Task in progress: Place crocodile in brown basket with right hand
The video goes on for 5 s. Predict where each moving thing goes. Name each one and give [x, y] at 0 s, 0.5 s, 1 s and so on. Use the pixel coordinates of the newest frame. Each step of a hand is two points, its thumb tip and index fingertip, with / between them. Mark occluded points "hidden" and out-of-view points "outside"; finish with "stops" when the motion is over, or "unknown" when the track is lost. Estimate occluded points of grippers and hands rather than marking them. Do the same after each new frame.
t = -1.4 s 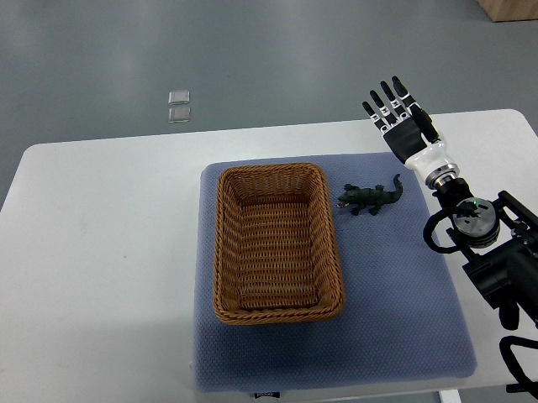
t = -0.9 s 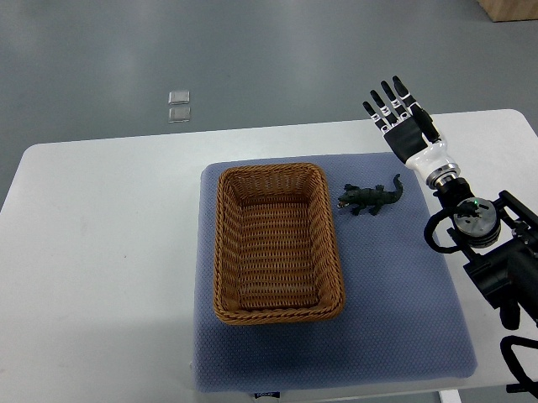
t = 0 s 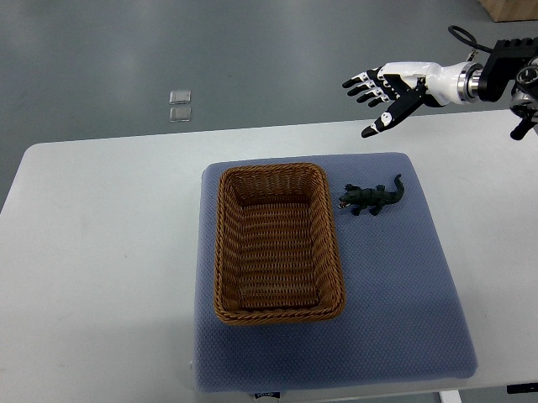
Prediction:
dark toy crocodile: [371, 196] [371, 196] [371, 196] [371, 196] [371, 195] [371, 193] [371, 190] [358, 163] [331, 136] [282, 174] [255, 214]
black and white five-fingered robot hand: [363, 134]/[344, 85] [379, 166]/[353, 119] [387, 186]/[356, 142] [389, 198]/[355, 159] [390, 203]/[357, 168] [391, 203]/[363, 173] [392, 202]/[369, 177] [382, 177]/[359, 152] [359, 151]/[332, 125] [311, 187]/[282, 162] [283, 224]/[253, 201]

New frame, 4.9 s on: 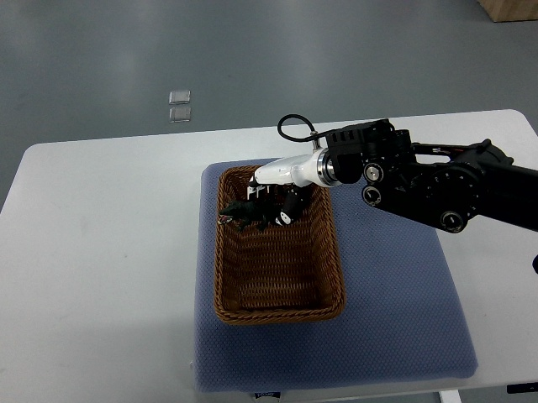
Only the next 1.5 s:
dark toy crocodile: [251, 211] [269, 228] [270, 231] [271, 234]
black and white five-fingered robot hand: [280, 222]/[250, 198] [293, 235]/[263, 214] [337, 168]/[309, 138] [380, 100]/[354, 62]

